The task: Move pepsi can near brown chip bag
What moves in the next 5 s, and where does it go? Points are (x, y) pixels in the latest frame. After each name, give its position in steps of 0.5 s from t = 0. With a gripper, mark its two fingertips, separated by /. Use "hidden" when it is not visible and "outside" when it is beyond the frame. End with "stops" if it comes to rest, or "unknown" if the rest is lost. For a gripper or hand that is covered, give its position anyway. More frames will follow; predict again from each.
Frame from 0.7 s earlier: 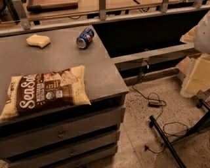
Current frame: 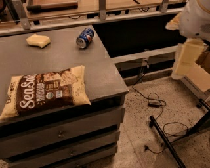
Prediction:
blue pepsi can: (85, 38) (85, 38) (85, 38) (85, 38) (85, 38) (85, 38) (85, 38) (85, 38) (85, 38) (85, 36) (84, 32)
robot gripper: (166, 28)/(176, 78) (143, 18)/(158, 65) (120, 8)/(141, 51) (102, 4)/(128, 41) (94, 9)/(124, 39) (86, 13)/(119, 37) (80, 18)/(113, 38) (75, 23)/(107, 40) (70, 28)/(100, 41) (76, 35)/(92, 42) (76, 31)/(91, 39)

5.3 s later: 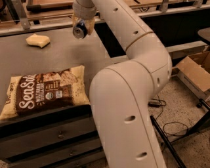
blue pepsi can: (82, 27) (73, 32) (65, 50) (63, 55) (61, 59) (59, 63) (56, 63) (55, 62) (53, 61) (55, 61) (58, 62)
robot gripper: (74, 26)/(90, 35) (64, 29)/(81, 38) (56, 47)/(74, 55) (54, 52)/(72, 60) (52, 57)/(70, 64) (50, 60)/(69, 68) (47, 60)/(68, 68) (37, 54)/(77, 68) (39, 48)/(85, 66) (48, 39)/(92, 62) (56, 29)/(98, 57)

